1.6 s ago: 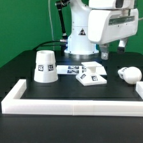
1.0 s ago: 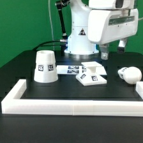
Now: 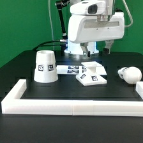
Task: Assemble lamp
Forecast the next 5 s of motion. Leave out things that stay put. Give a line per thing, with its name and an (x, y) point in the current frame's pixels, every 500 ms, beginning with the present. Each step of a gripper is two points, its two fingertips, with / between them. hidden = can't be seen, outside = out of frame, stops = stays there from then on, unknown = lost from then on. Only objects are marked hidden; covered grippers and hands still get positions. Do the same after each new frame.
white lamp base: (91, 75) (91, 75) (91, 75) (91, 75) (90, 75) (91, 77) (98, 81) (112, 88) (117, 91) (117, 91) (119, 92)
gripper: (88, 56)/(104, 54) (80, 60)/(99, 57) (82, 62)/(100, 59) (81, 66)/(99, 63) (82, 70)/(97, 67) (83, 70)/(96, 67) (89, 75)/(103, 72) (106, 84)/(122, 81) (109, 85)/(127, 83) (109, 85)/(127, 83) (114, 86)/(132, 85)

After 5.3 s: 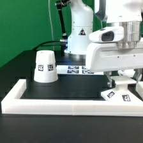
white lamp base: (122, 93) (130, 94) (131, 96) stops
gripper: (114, 86)/(132, 85) (121, 87)/(141, 87) (123, 90)/outside (123, 90)/outside (118, 82)/outside (122, 66)/outside (128, 68)/outside (130, 70)/outside (132, 70)/outside (131, 70)/outside (128, 71)/outside

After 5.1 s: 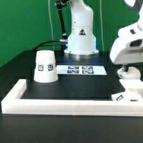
white lamp bulb: (129, 75) (127, 75) (128, 75) (126, 75) (125, 75) (125, 74) (125, 74) (125, 55) (125, 59) (125, 53) (125, 47)
gripper: (127, 71)/outside (122, 72)/(142, 70) (114, 77)/(133, 75) (115, 77)/(135, 75) (115, 79)/(134, 77) (117, 79)/(133, 78) (117, 78)/(133, 77) (118, 58)/(135, 57) (119, 61)/(136, 59) (118, 48)/(136, 46) (118, 43)/(137, 42)

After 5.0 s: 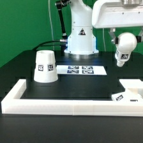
white lamp bulb: (125, 47) (127, 48) (128, 51) (129, 50) (130, 50) (133, 51) (136, 53) (138, 58) (138, 61) (138, 64) (138, 65)
gripper: (118, 43)/(137, 42) (120, 41)/(140, 40) (120, 44)/(140, 43) (121, 43)/(142, 42) (121, 42)/(142, 41) (125, 42)/outside (127, 43)/outside (130, 48)/outside (130, 51)/outside (129, 55)/outside (129, 56)/outside

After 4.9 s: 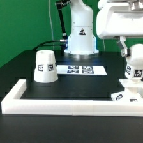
white lamp bulb: (138, 65) (137, 65) (136, 65) (135, 65) (134, 65) (134, 65) (134, 65) (134, 65) (133, 65) (132, 65) (132, 65)
gripper: (129, 56)/outside (129, 55)/outside (124, 57)/outside (124, 53)/outside (122, 53)/outside (119, 55)/outside (119, 59)/outside (122, 59)/(142, 57) (121, 59)/(142, 57) (120, 57)/outside (122, 56)/outside

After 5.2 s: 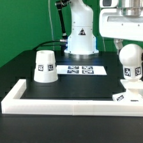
white lamp bulb: (132, 65) (134, 65) (136, 65) (133, 66) (133, 66) (134, 66) stops
gripper: (124, 56)/outside (128, 56)/(142, 61) (136, 55)/outside (138, 55)/outside (132, 56)/outside (126, 58)/outside (123, 59)/outside (123, 61)/outside (125, 61)/outside (126, 61)/(142, 56) (127, 61)/(140, 57)

